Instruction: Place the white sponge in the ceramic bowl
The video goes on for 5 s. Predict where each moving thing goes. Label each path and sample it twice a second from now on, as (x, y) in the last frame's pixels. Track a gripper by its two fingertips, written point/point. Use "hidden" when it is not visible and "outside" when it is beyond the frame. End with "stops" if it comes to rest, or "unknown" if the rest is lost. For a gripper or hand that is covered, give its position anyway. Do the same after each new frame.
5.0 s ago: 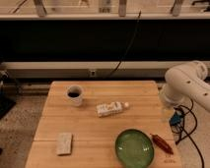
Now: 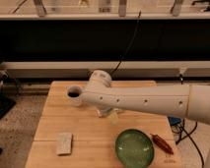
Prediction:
robot's right gripper: (116, 124)/(102, 105) (111, 124)/(97, 106) (109, 124)/(93, 107) (105, 124)/(88, 108) (103, 124)/(85, 110) (100, 126)/(81, 113) (98, 128)/(78, 117) (95, 132)/(74, 122) (92, 135)/(70, 128) (89, 136)/(67, 132) (86, 137)/(64, 135)

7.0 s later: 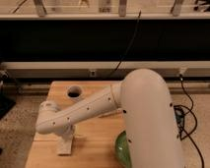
white sponge: (65, 144) (67, 144) (68, 144) (68, 144) (68, 144) (68, 144) (68, 144) (68, 144) (67, 144) (70, 142) (74, 136)
robot's right gripper: (82, 136)/(64, 138) (78, 133)/(69, 134) (81, 129)/(78, 129) (83, 130)/(66, 132) (85, 131)/(61, 133) (80, 136)/(56, 138) (81, 142)/(58, 142) (81, 144)/(60, 144) (75, 145)/(66, 145) (70, 141)/(69, 141) (74, 136)/(72, 136)

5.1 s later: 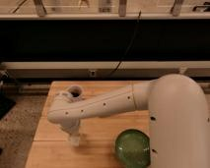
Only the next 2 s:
white sponge: (74, 135) (82, 131) (90, 130) (99, 129) (108, 130)
robot's right gripper: (75, 136)/(74, 136) (82, 132)/(80, 132) (91, 130)/(89, 130) (99, 129)/(98, 129) (109, 129)/(107, 129)

